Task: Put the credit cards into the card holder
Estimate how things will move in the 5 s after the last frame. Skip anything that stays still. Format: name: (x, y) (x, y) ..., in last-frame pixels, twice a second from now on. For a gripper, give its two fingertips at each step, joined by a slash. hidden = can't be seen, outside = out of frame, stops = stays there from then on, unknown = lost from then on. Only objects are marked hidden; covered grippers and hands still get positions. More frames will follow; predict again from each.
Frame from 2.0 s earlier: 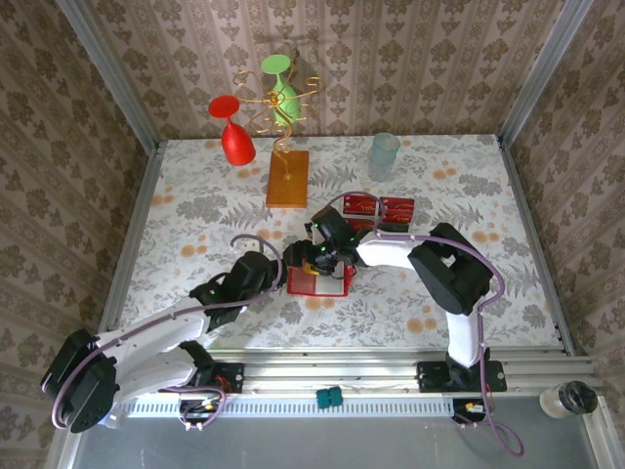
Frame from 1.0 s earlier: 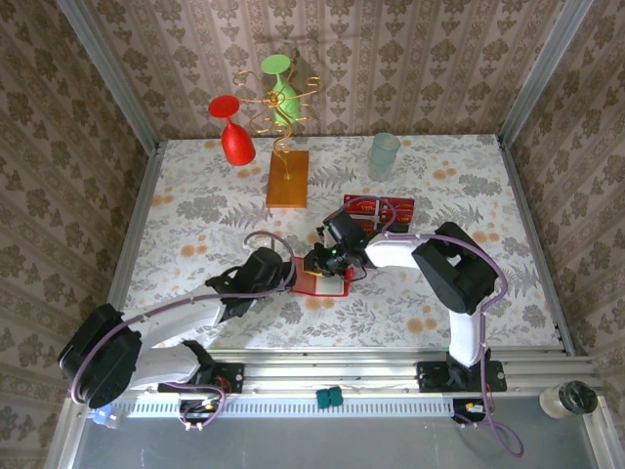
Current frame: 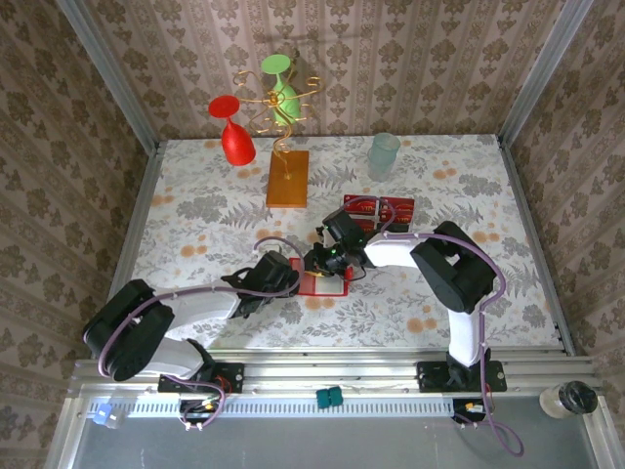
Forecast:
robot's right gripper: (304, 268)/(308, 270) (332, 228)/(341, 229) (350, 237)/(363, 230) (353, 238)/(365, 229) (353, 239)/(362, 231) (357, 234)/(359, 233) (365, 230)/(366, 229) (359, 234)/(365, 228) (359, 233)/(362, 228) (357, 233)/(358, 232) (355, 232)/(356, 231)

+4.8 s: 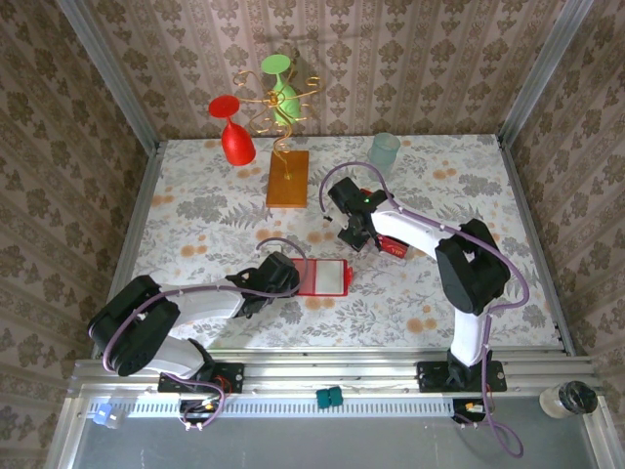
red VIP card: hidden (342, 225) (319, 253) (312, 267) (313, 270) (313, 270) (313, 270) (317, 264) (323, 262) stops
robot's right gripper: (356, 234)/(356, 233) (345, 223)/(346, 222) (325, 251)/(326, 250) (319, 263)/(319, 263) (319, 266)/(319, 266) (319, 266)/(320, 266) (319, 267)/(320, 267) (321, 265)/(322, 265) (331, 265)/(332, 265) (330, 257)/(331, 257) (331, 262)/(331, 262)

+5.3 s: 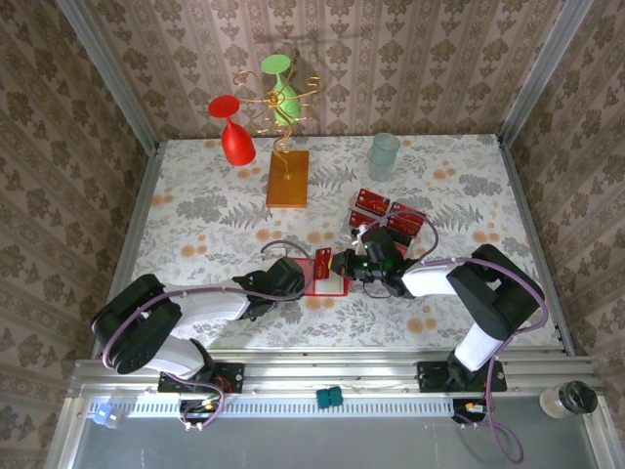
red VIP card: (322, 264) (322, 266) (322, 270) (322, 273) (322, 277) (319, 277) (315, 277) (310, 277) (305, 277) (301, 277) (298, 277)
robot's left gripper: (270, 279)/(296, 279) (270, 279)/(296, 279) (270, 279)/(296, 279) (270, 279)/(296, 279) (269, 279)/(295, 279) (270, 279)/(295, 279) (269, 279)/(295, 279) (258, 282)/(284, 280) (257, 281)/(284, 280) (258, 281)/(284, 280) (253, 280)/(279, 277)
robot's right gripper: (330, 264)/(330, 264) (330, 266)/(330, 267) (331, 274)/(331, 275) (329, 277)/(330, 277) (330, 279)/(331, 279) (328, 279)/(329, 279) (318, 276)/(322, 277) (320, 268)/(323, 268) (317, 275)/(318, 275) (306, 276)/(306, 276) (308, 264)/(309, 264)

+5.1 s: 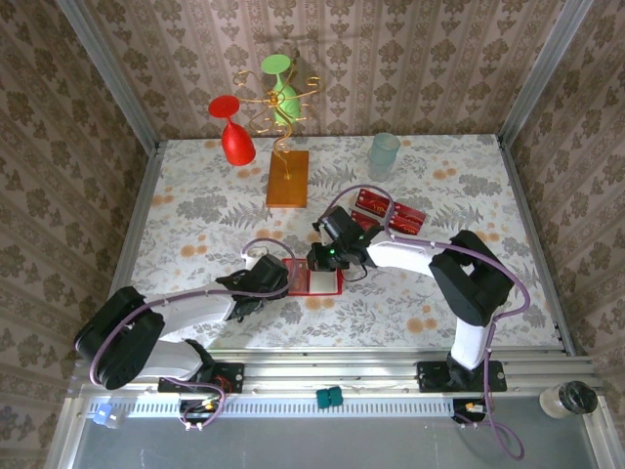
robot's left gripper: (252, 281)/(278, 278) (252, 282)/(278, 279) (252, 282)/(278, 279) (252, 282)/(278, 279) (252, 281)/(278, 279) (252, 281)/(278, 279) (246, 276)/(272, 271) (249, 276)/(275, 271) (280, 265)/(307, 264) (285, 275)/(311, 275) (284, 277)/(311, 277)
robot's right gripper: (309, 265)/(310, 265) (311, 271)/(311, 271) (304, 271)/(305, 271) (305, 267)/(305, 267) (308, 271)/(308, 271) (305, 274)/(306, 274) (305, 274)/(306, 274) (307, 264)/(307, 264) (325, 259)/(325, 259) (326, 264)/(327, 264) (323, 267)/(323, 267)

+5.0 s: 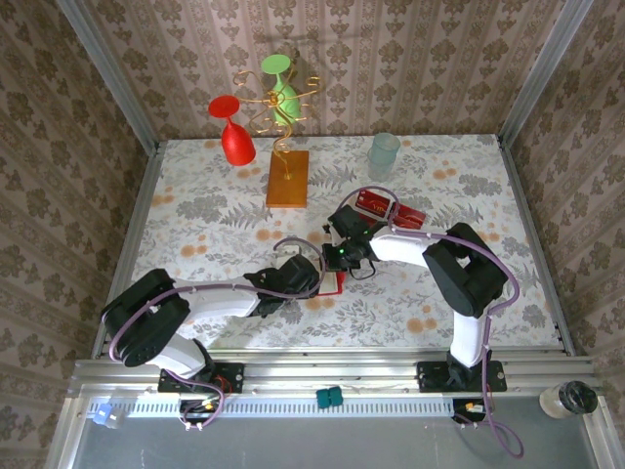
robot's left gripper: (284, 277)/(311, 277) (285, 275)/(313, 276) (286, 277)/(311, 277) (287, 276)/(310, 276) (287, 276)/(310, 276) (287, 275)/(310, 275) (266, 271)/(294, 269) (242, 273)/(271, 268) (248, 271)/(276, 266) (266, 264)/(294, 262) (262, 275)/(290, 273)
robot's right gripper: (323, 267)/(323, 267) (320, 268)/(320, 268) (319, 268)/(319, 268) (314, 261)/(325, 262) (316, 262)/(331, 264) (312, 265)/(325, 266) (297, 262)/(314, 265) (280, 268)/(297, 272) (283, 266)/(301, 271) (306, 234)/(325, 240) (318, 177)/(339, 191)

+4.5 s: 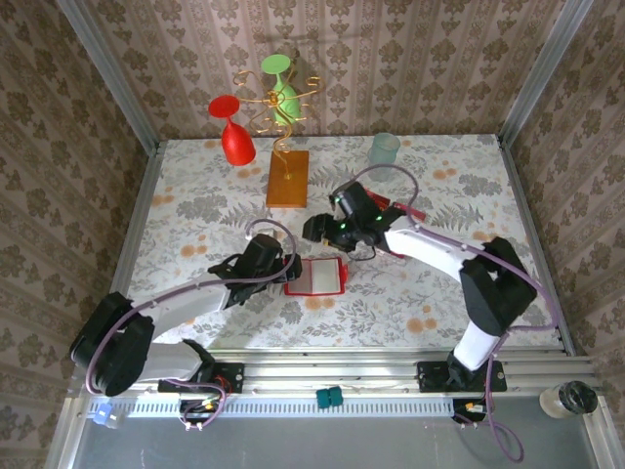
robot's right gripper: (306, 235)/(324, 241) (318, 178)/(339, 192) (315, 153)/(330, 171) (320, 150)/(334, 170) (322, 148)/(333, 169) (312, 158)/(325, 174) (353, 205)/(374, 207) (361, 224)/(378, 219) (359, 211)/(369, 206) stops

